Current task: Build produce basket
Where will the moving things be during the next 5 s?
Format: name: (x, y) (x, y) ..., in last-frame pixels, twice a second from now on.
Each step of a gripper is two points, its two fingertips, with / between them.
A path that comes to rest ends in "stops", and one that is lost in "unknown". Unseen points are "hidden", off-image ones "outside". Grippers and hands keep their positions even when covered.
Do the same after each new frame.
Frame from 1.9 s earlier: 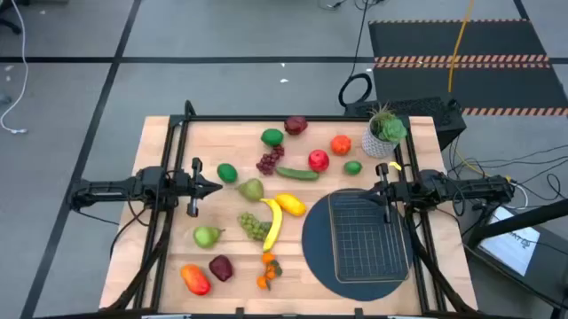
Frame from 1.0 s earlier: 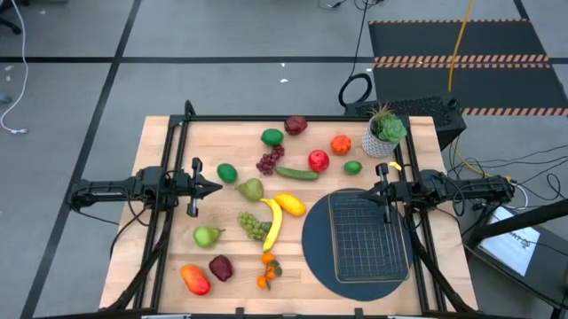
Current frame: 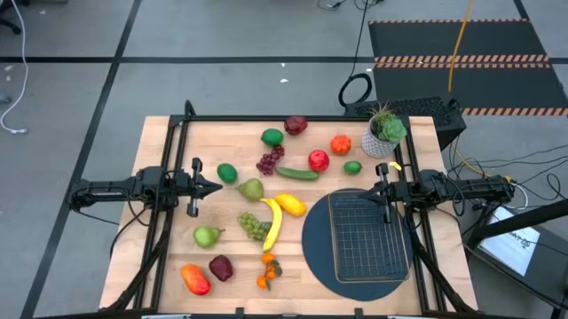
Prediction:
robot's left gripper: (223, 188)/(223, 188) (223, 188)/(223, 188) (223, 188)/(223, 188) (223, 188)/(223, 188) (223, 188)/(223, 188) (223, 188)/(223, 188) (223, 188)/(223, 188) (223, 186)/(223, 187) (223, 186)/(223, 187) (213, 179)/(213, 179) (213, 163)/(213, 164)

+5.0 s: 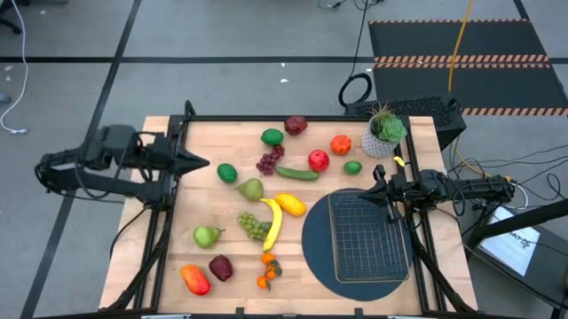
robot's left gripper: (213, 163)/(213, 164) (239, 160)/(239, 161) (260, 172)/(260, 173) (257, 172)/(257, 172) (258, 179)/(258, 179) (258, 178)/(258, 179) (267, 182)/(267, 187) (269, 186)/(269, 191) (259, 187)/(259, 192) (243, 194)/(244, 207) (234, 190)/(235, 204)
robot's right gripper: (357, 198)/(357, 198) (356, 194)/(356, 194) (358, 184)/(358, 184) (358, 167)/(358, 167) (340, 165)/(340, 165) (330, 208)/(330, 208) (330, 221)/(330, 221) stops

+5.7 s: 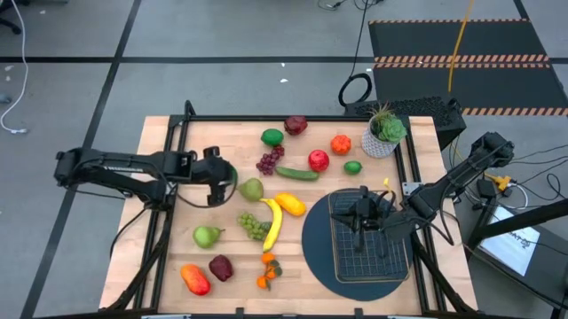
green lime: (227, 173) (227, 173) (227, 173) hidden hidden hidden (245, 172) (261, 173) (278, 174) stops
robot's left gripper: (230, 170)/(231, 184) (231, 167)/(228, 188) (227, 166)/(222, 187) (230, 166)/(224, 185) (229, 168)/(225, 182) (236, 168)/(234, 183) (245, 161)/(246, 179) (259, 154)/(262, 175) (279, 163)/(281, 185) stops
robot's right gripper: (331, 216)/(331, 216) (329, 218)/(329, 218) (325, 212)/(325, 212) (324, 214)/(324, 208) (323, 215)/(324, 207) (322, 210)/(323, 202) (319, 202)/(321, 194) (305, 192)/(308, 181) (286, 188)/(295, 165) (283, 188)/(290, 166) (283, 186)/(289, 168)

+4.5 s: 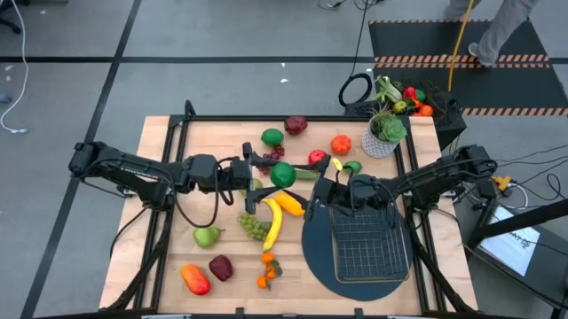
green lime: (282, 175) (282, 175) (282, 175) (282, 175) (282, 175) (293, 179) (319, 192) (335, 201) (341, 208) (348, 215) (351, 217)
robot's left gripper: (282, 165)/(284, 186) (282, 164)/(283, 186) (282, 164)/(284, 186) (282, 163)/(284, 184) (284, 163)/(286, 184) (265, 158)/(267, 185) (256, 155)/(259, 176) (256, 158)/(259, 175) stops
robot's right gripper: (283, 188)/(290, 166) (283, 186)/(289, 168) (283, 188)/(289, 166) (282, 185)/(288, 163) (283, 182)/(289, 161) (291, 190)/(295, 169) (322, 206)/(325, 188) (348, 217)/(354, 202) (351, 220)/(358, 207) stops

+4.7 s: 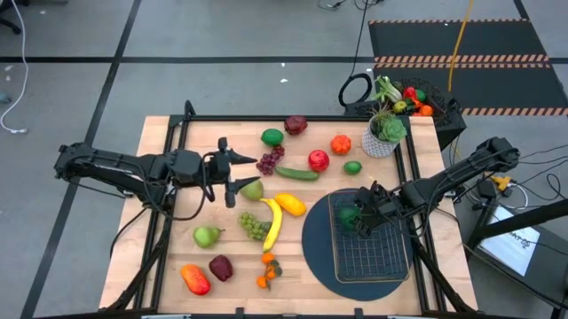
red pomegranate: (319, 160) (319, 160) (319, 160) (319, 160) (319, 160) (319, 160) (319, 160) (318, 160) (319, 161) (331, 181) (353, 201)
robot's right gripper: (350, 222)/(358, 206) (345, 221)/(353, 207) (336, 203)/(345, 188) (321, 173)/(333, 158) (312, 156)/(324, 144) (313, 156)/(325, 144) (310, 163)/(322, 151) (309, 161)/(321, 151) (312, 163)/(323, 152) (326, 182)/(335, 170) (348, 202)/(357, 190)

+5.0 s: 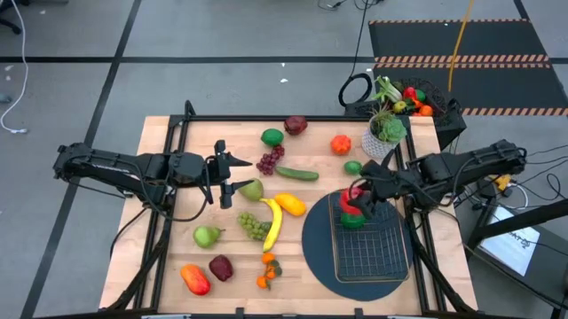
red pomegranate: (353, 201) (364, 210) (372, 217) (374, 217) (373, 224) stops
robot's left gripper: (253, 165)/(255, 180) (253, 165)/(255, 180) (253, 165)/(255, 180) (253, 165)/(255, 180) (253, 165)/(255, 180) (253, 165)/(255, 180) (251, 159)/(254, 174) (251, 153)/(256, 168) (241, 177)/(245, 190) (238, 184)/(240, 197) (241, 180)/(241, 197)
robot's right gripper: (348, 202)/(357, 190) (360, 211)/(372, 200) (366, 216)/(380, 206) (369, 216)/(382, 206) (365, 218)/(380, 206) (349, 220)/(362, 208) (330, 201)/(342, 182) (324, 191)/(337, 170) (309, 195)/(317, 172) (307, 200)/(315, 177) (308, 207)/(314, 183)

